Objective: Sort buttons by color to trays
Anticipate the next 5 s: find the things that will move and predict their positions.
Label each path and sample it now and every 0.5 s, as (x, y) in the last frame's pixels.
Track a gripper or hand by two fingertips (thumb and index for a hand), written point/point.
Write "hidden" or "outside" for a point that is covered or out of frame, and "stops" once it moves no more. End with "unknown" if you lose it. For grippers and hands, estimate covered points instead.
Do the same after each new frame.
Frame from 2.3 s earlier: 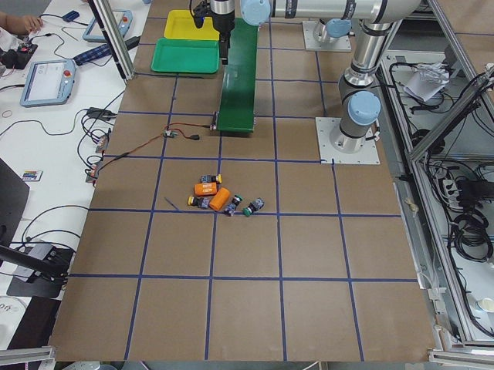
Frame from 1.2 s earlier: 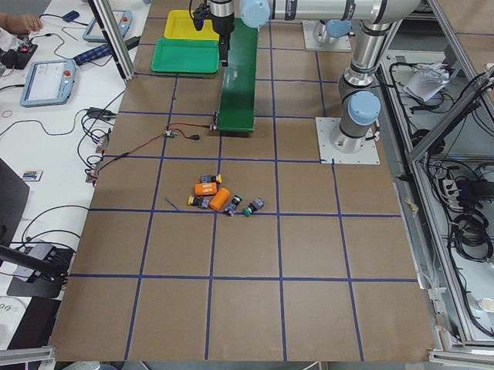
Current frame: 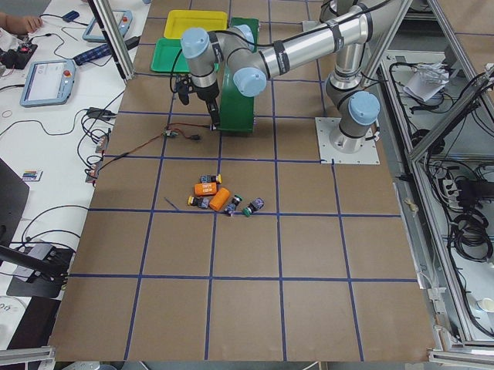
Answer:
yellow-capped push button: (211, 179) (211, 179) (211, 179) (211, 179) (211, 179) (211, 179) (211, 179) (211, 177) (211, 174) (212, 166) (218, 140)
robot's left gripper: (217, 126)/(212, 109) (207, 161)/(203, 143) (211, 177)/(209, 158) (212, 181)/(210, 163) (213, 182)/(211, 164) (213, 183)/(211, 165) (212, 184)/(210, 165) (213, 184)/(212, 166) (212, 182)/(212, 174) (215, 173)/(214, 165) (221, 131)/(219, 124)

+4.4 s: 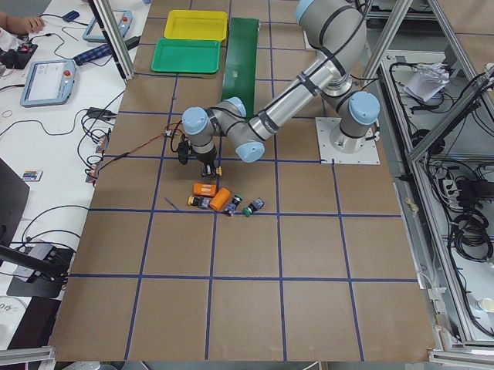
yellow-capped push button: (211, 171) (216, 146) (222, 120) (229, 107) (235, 108) (233, 107) (232, 105) (232, 103) (233, 100) (233, 97) (233, 94)
person's hand: (38, 29)/(45, 25) (36, 26)/(39, 21) (33, 22)/(34, 17) (32, 21)/(29, 16) stops
robot's left gripper: (213, 176)/(213, 169) (220, 142)/(219, 134) (226, 112)/(222, 106) (237, 107)/(231, 104) (239, 109)/(231, 107) (237, 111)/(224, 107) (232, 119)/(218, 109) (212, 151)/(207, 135) (198, 180)/(205, 162) (198, 192)/(209, 175) (205, 196)/(211, 177)

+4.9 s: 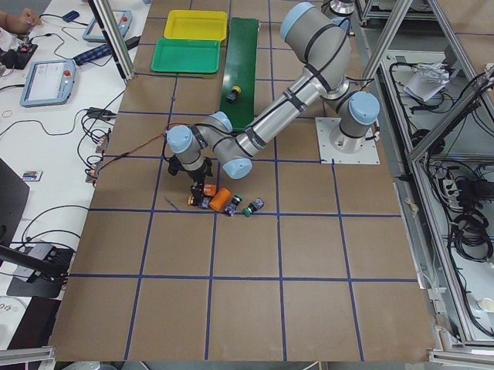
yellow-capped push button: (233, 94) (234, 91) (234, 89) (235, 86) (235, 84) hidden hidden hidden hidden (235, 72) (236, 70)
orange cylinder with white print: (205, 190) (205, 184) (210, 169) (222, 138) (233, 111) (234, 109) (236, 107) hidden hidden hidden hidden
robot's left gripper: (204, 196)/(211, 177) (207, 194)/(212, 179) (209, 173)/(212, 163) (220, 135)/(226, 127) (228, 115)/(237, 109) (232, 106)/(242, 103) (232, 110)/(241, 107) (225, 112)/(241, 106) (221, 146)/(236, 133) (214, 164)/(229, 149) (209, 170)/(223, 155)

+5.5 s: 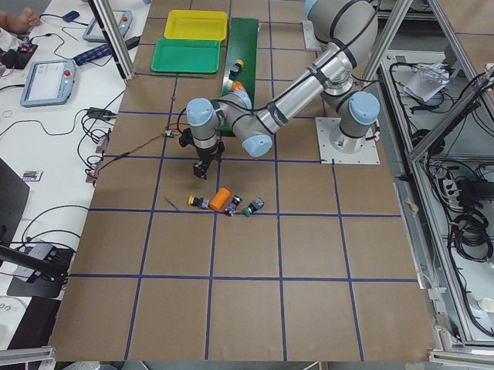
orange cylinder with white print: (239, 90) (240, 88) (240, 86) (240, 83) (241, 81) (241, 79) (242, 77) (242, 74) (242, 72) (242, 70) (241, 67)
yellow-capped push button: (198, 202) (198, 202) (198, 202) (195, 196) (189, 179) (211, 143) (232, 116) (234, 113) (236, 109) hidden hidden
robot's left gripper: (206, 177)/(219, 162) (193, 197)/(203, 179) (202, 217)/(208, 198) (204, 211)/(207, 201) (195, 187)/(198, 179) (212, 142)/(219, 137) (231, 120)/(239, 117) (232, 115)/(241, 113) (225, 113)/(243, 110) (214, 131)/(233, 123) (208, 163)/(223, 149)
robot's right gripper: outside outside outside outside outside outside (242, 10)/outside (243, 21)/(240, 11) (246, 28)/(236, 20) (250, 30)/(236, 24) (252, 31)/(238, 27)

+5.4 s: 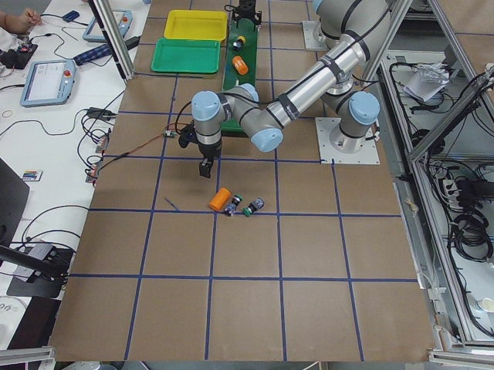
yellow-capped push button: (239, 43) (239, 41) (239, 39) (239, 37) (240, 35) (240, 33) (235, 28) (229, 21) (224, 18) (222, 19) (219, 21)
orange cylinder with white print: (240, 65) (240, 63) (241, 60) (241, 58) (241, 55) (241, 53) (241, 51) (241, 49) (242, 46) (242, 44) (242, 42)
plain orange cylinder: (220, 199) (220, 199) (221, 198) (221, 198) (221, 198) (221, 199) (221, 181) (219, 158) (220, 139) (225, 128) (230, 117)
robot's left gripper: (208, 176)/(217, 158) (211, 192)/(211, 174) (214, 204)/(210, 184) (217, 207)/(212, 187) (217, 209)/(211, 189) (220, 209)/(215, 191) (222, 205)/(218, 192) (219, 183)/(214, 174) (226, 136)/(219, 129) (239, 112)/(230, 107) (239, 110)/(230, 107)
robot's right gripper: (254, 32)/(239, 29) (254, 33)/(238, 30) (254, 33)/(238, 30) (254, 34)/(238, 31) (253, 35)/(237, 32) (252, 36)/(238, 34) (246, 35)/(240, 34) (237, 28)/(231, 27) (227, 17)/(221, 17) (224, 16)/(219, 16) (228, 15)/(215, 15)

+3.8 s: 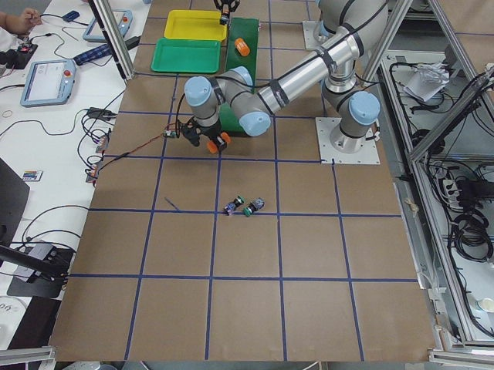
orange cylinder with white print: (242, 47) (242, 45) (242, 42) (242, 40) (242, 38) (242, 36) (242, 33) (242, 32) (243, 30) stops
plain orange cylinder: (218, 143) (223, 131) (228, 120) (233, 109) hidden hidden hidden (234, 94) (234, 92) (234, 90) (235, 87)
green-capped push button: (233, 205) (233, 205) (233, 205) (233, 205) (233, 205) (233, 205) (233, 205) (233, 205) (233, 205) (233, 205) (232, 193)
robot's left gripper: (221, 149)/(215, 142) (237, 116)/(228, 111) (240, 110)/(231, 107) (240, 112)/(231, 109) (240, 109)/(224, 102) (233, 130)/(218, 117) (226, 165)/(214, 148) (227, 201)/(216, 182) (232, 215)/(220, 197) (234, 216)/(224, 199) (230, 208)/(226, 201)
robot's right gripper: (228, 20)/(223, 19) (225, 16)/(219, 16) (226, 16)/(217, 16) (233, 12)/(217, 11) (243, 15)/(227, 15) (250, 25)/(234, 25) (251, 29)/(235, 29) (252, 33)/(236, 33) stops

